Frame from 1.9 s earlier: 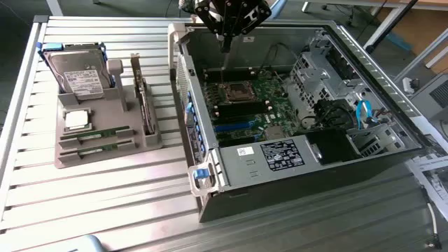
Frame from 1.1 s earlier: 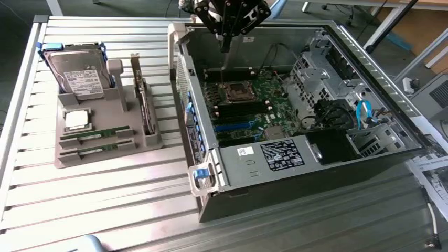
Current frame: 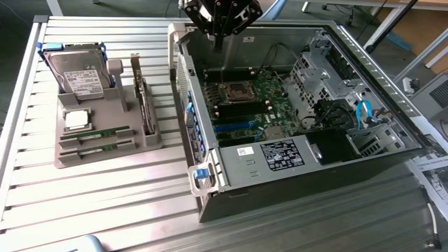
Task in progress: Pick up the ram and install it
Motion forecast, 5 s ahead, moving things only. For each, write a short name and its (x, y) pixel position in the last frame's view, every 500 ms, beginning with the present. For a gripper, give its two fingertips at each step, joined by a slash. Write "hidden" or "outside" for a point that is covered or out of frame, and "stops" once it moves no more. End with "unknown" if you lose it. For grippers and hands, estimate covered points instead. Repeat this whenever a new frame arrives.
gripper: (203, 77)/(203, 77) (199, 77)/(198, 77) (196, 77)/(196, 77) (192, 77)/(192, 77) (190, 77)/(189, 77) (186, 77)/(186, 77) (183, 77)/(183, 77) (180, 77)/(180, 77) (177, 76)/(177, 76) (173, 76)/(173, 76) (170, 76)/(170, 76)

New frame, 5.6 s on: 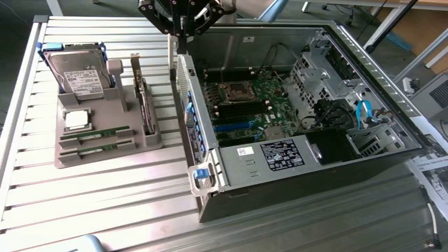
gripper: (167, 76)/(166, 76) (163, 76)/(163, 76) (159, 76)/(159, 76) (156, 76)/(156, 76) (153, 76)/(152, 76) (149, 75)/(149, 75) (146, 75)/(145, 75) (141, 75)/(141, 75) (137, 75)/(137, 75) (133, 75)/(133, 75) (129, 75)/(129, 75)

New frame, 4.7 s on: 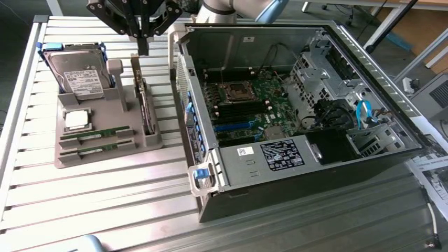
gripper: (131, 75)/(131, 75) (127, 75)/(127, 75) (124, 75)/(123, 75) (120, 74)/(120, 74) (116, 74)/(116, 74) (113, 74)/(113, 74) (109, 74)/(109, 74) (105, 74)/(105, 74) (102, 74)/(101, 74) (99, 74)/(99, 74) (96, 74)/(96, 74)

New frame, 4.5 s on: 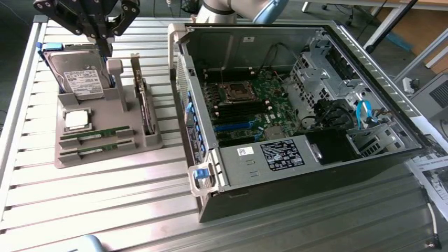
gripper: (99, 74)/(99, 74) (96, 74)/(96, 74) (93, 73)/(93, 73) (89, 73)/(88, 73) (85, 73)/(84, 73) (81, 73)/(81, 73) (79, 73)/(79, 73) stops

